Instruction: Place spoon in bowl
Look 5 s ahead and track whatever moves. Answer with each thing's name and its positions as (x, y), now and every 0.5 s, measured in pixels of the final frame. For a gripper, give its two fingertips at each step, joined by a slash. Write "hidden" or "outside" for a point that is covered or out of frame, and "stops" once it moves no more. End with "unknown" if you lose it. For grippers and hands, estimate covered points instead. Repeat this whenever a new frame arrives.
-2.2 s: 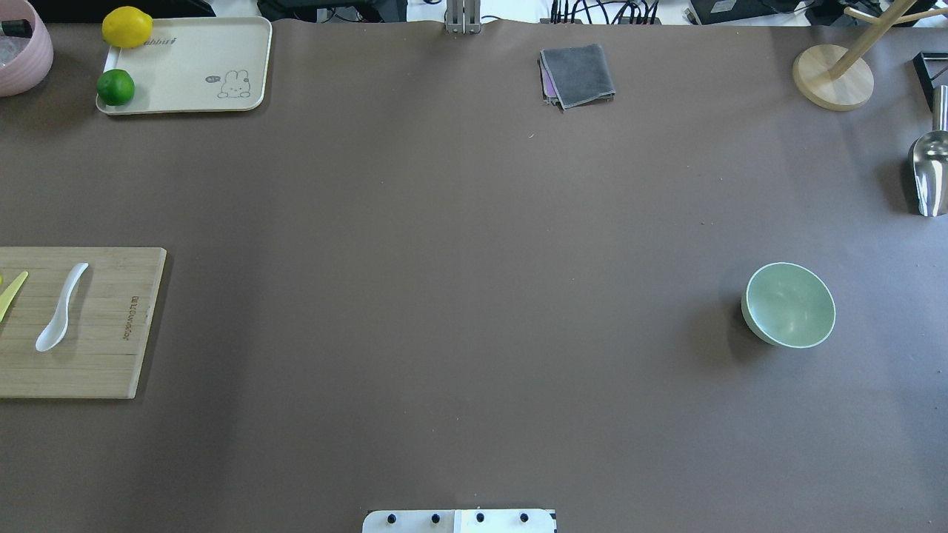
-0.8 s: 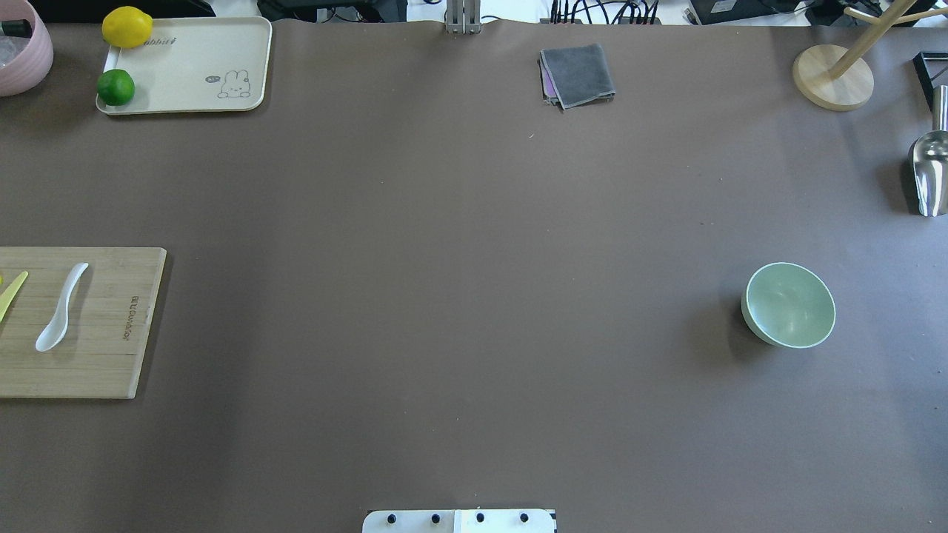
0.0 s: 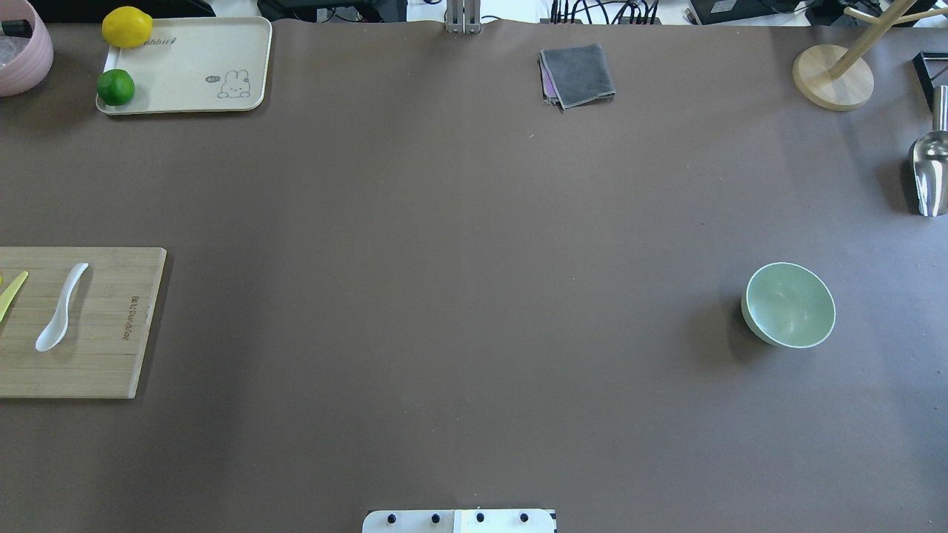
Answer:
light green bowl: (788, 305) (788, 305) (788, 305) (788, 305) (788, 305) (788, 305) (788, 305) (787, 306) (750, 306) (655, 300) (560, 294)
robot's left gripper: outside outside outside outside outside outside outside outside outside outside/(7, 248) (14, 249)/(58, 253)
robot's right gripper: outside outside outside (906, 284)/outside (852, 285)/(891, 279) (819, 284)/(855, 279) (804, 299)/(836, 293) (817, 305)/(825, 303) (792, 294)/(795, 294) (665, 298)/(668, 298) (592, 304)/(595, 305)

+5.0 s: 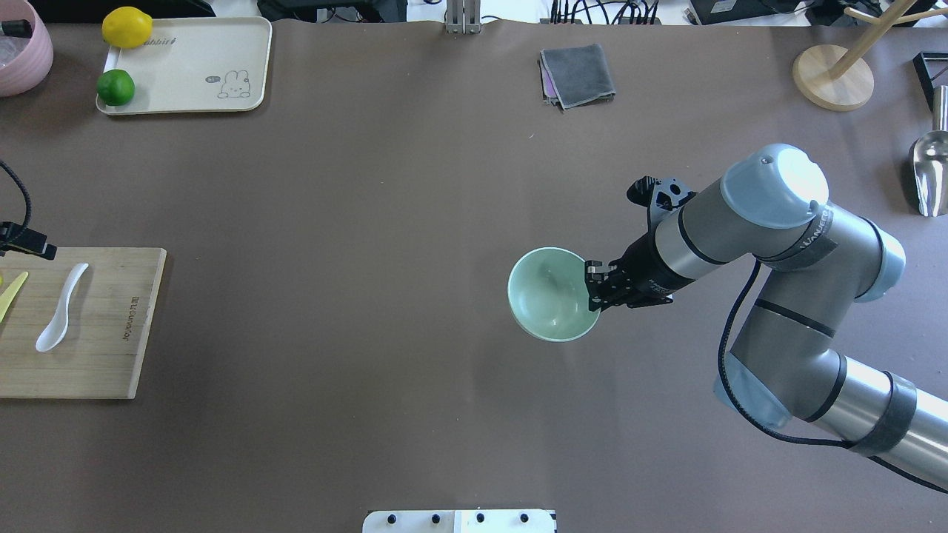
light green bowl: (554, 293) (524, 310) (512, 316) (519, 322) (520, 324) (516, 324) stops
white ceramic spoon: (61, 311) (61, 311) (61, 311) (61, 311) (62, 309) (121, 302) (211, 292) (319, 291) (438, 301) (501, 317) (502, 312)
robot's left gripper: (16, 249)/(61, 253) (50, 258)/(92, 262) (66, 274)/(103, 279) (74, 283)/(93, 285) (75, 287)/(84, 288) (101, 265)/(110, 267) (201, 242)/(211, 242) (329, 261)/(339, 259) (434, 269)/(444, 267) (489, 285)/(499, 283) (483, 290)/(512, 284)
robot's right gripper: (590, 305)/(593, 306) (561, 322)/(564, 322) (552, 326)/(555, 326) (546, 326)/(553, 327) (531, 314)/(573, 323) (550, 290)/(608, 301) (623, 268)/(681, 272) (717, 248)/(773, 244) (781, 241)/(837, 234) (804, 242)/(860, 235) (810, 245)/(866, 238)

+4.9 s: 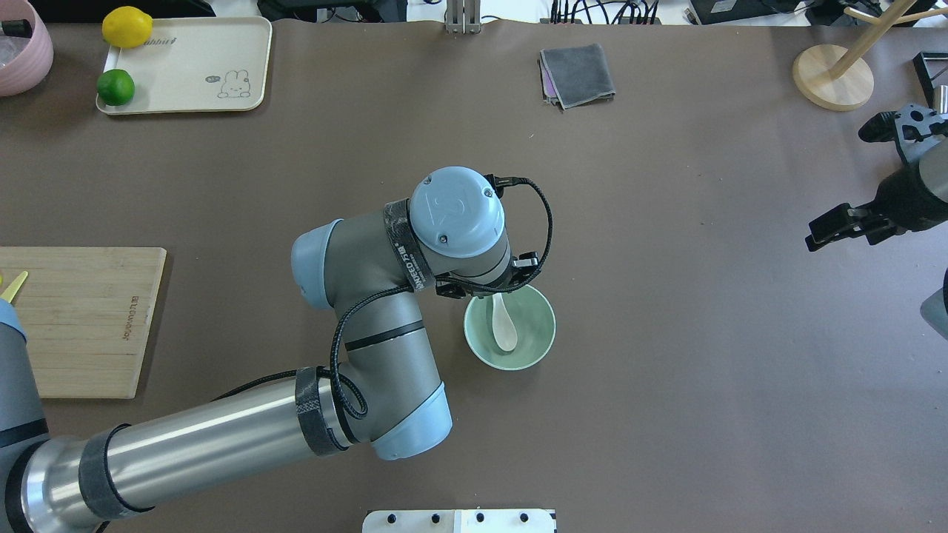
robot's left gripper: (488, 290)/(507, 286) (430, 282)/(489, 272) (280, 229)/(342, 230) (81, 171)/(140, 190) outside outside outside outside outside outside outside
robot's right gripper: (810, 245)/(866, 238) (815, 239)/(871, 233) (877, 221)/(930, 211) (918, 206)/outside (939, 195)/outside (941, 184)/outside (943, 182)/outside (944, 181)/outside outside stops

